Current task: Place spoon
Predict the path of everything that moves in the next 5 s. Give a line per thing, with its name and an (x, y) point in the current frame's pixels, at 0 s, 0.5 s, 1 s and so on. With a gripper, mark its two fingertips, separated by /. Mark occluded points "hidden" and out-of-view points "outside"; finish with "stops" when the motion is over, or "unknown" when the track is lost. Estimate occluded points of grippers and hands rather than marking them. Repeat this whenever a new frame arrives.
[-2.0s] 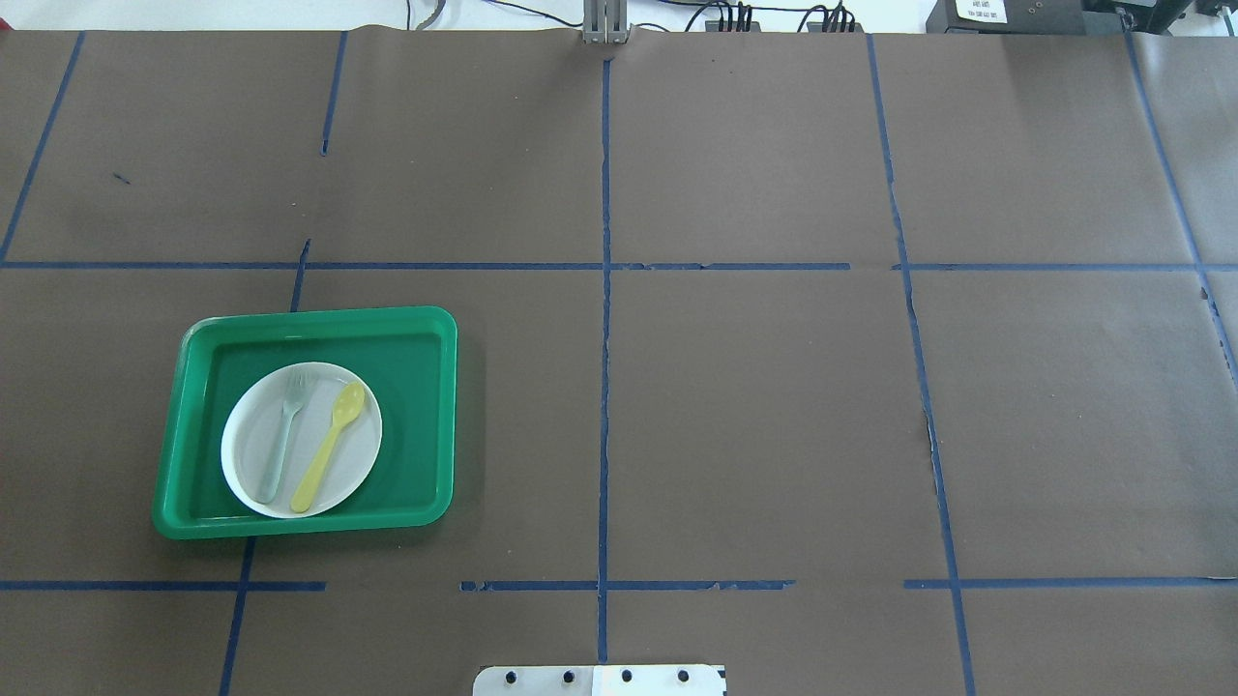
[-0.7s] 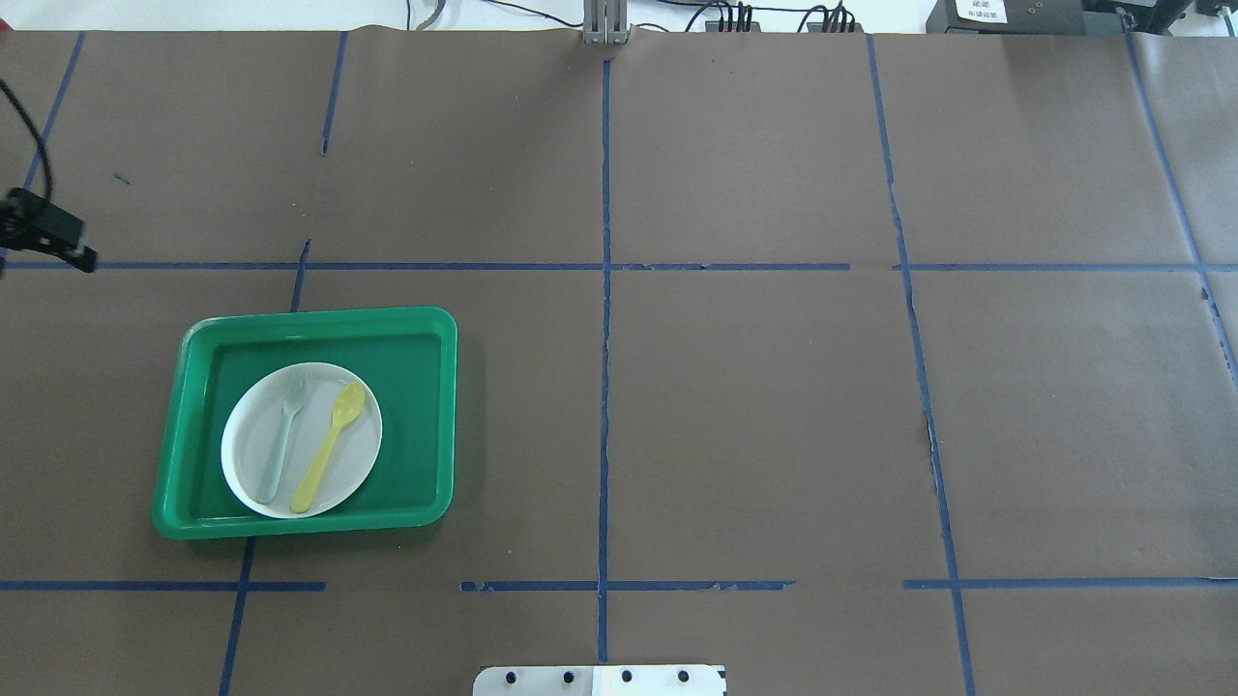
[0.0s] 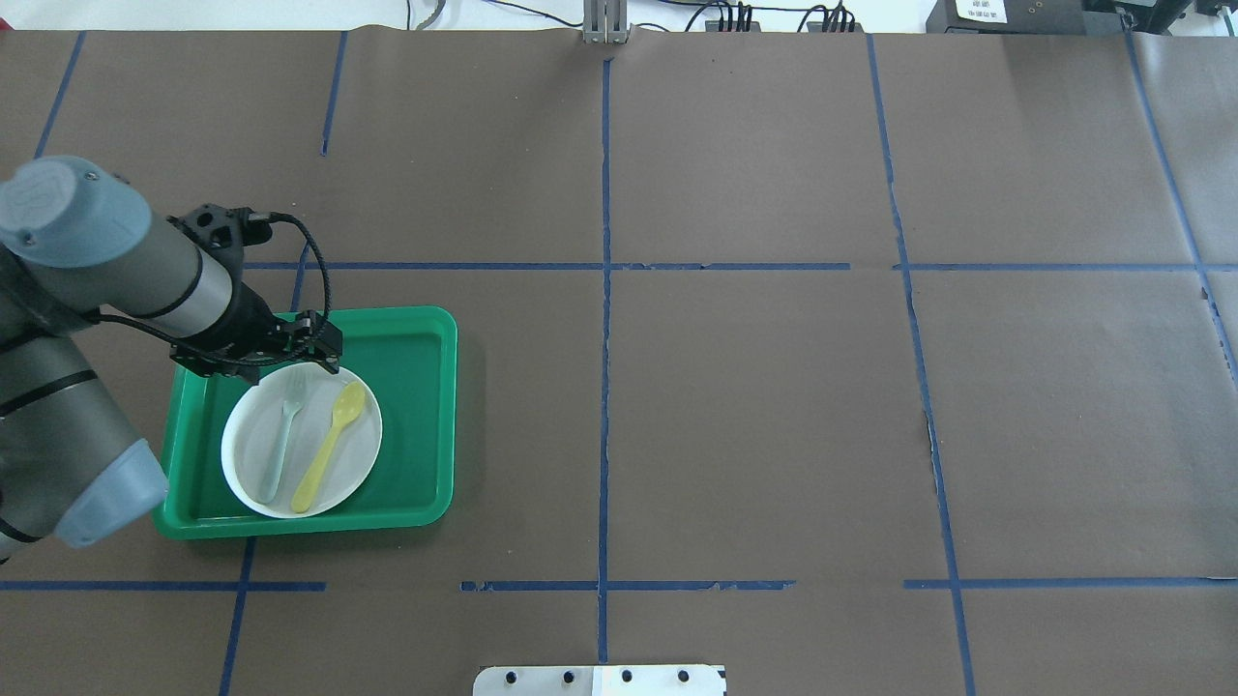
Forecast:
robot's left gripper: (258, 377)/(332, 368) (306, 411)/(369, 406) (288, 428)/(348, 424) (289, 435)/(343, 432) (294, 445)/(348, 442) (296, 452)/(350, 449) (303, 452)/(347, 451) (312, 453)/(339, 452) stops

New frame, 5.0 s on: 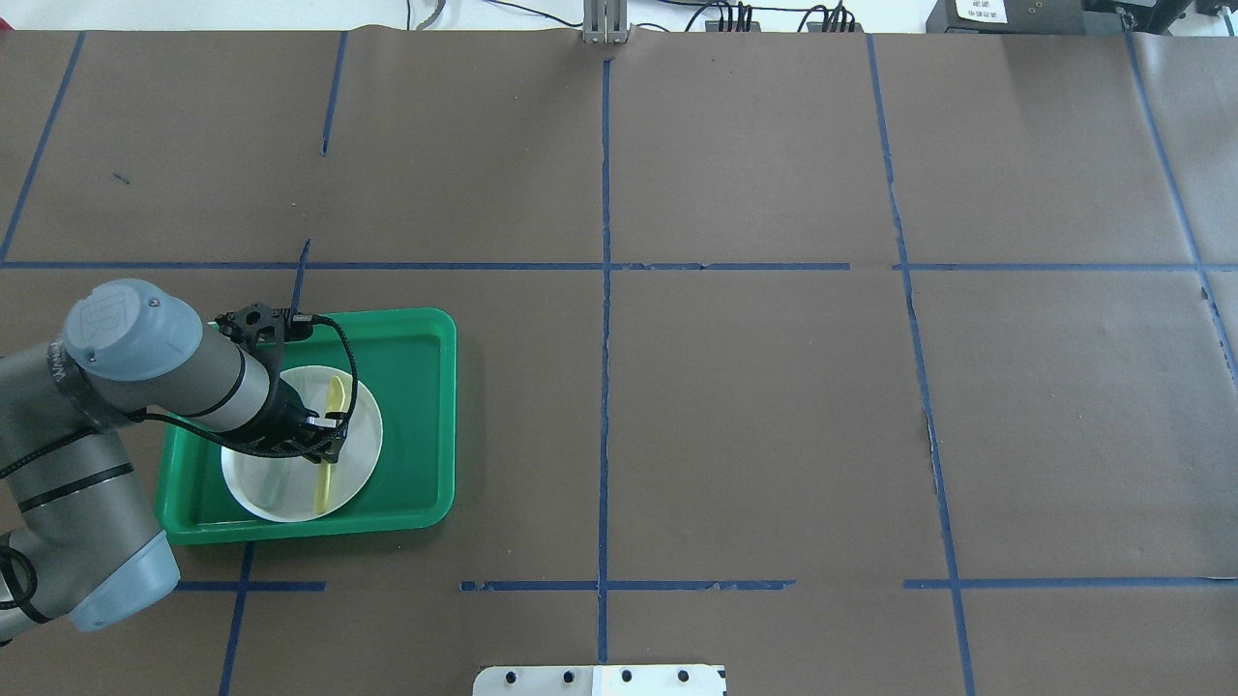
yellow plastic spoon: (329, 443) (326, 436) (328, 428) (341, 426) (362, 430) (382, 434) (394, 437) stops
robot's left gripper: (318, 454)/(332, 453) (319, 448)/(326, 448) (316, 441)/(323, 441) (347, 432)/(354, 431) (389, 426)/(396, 425) (398, 440)/(405, 439) (375, 444)/(425, 437) (348, 420)/(423, 408) (255, 315)/(340, 304) outside/(94, 182) outside

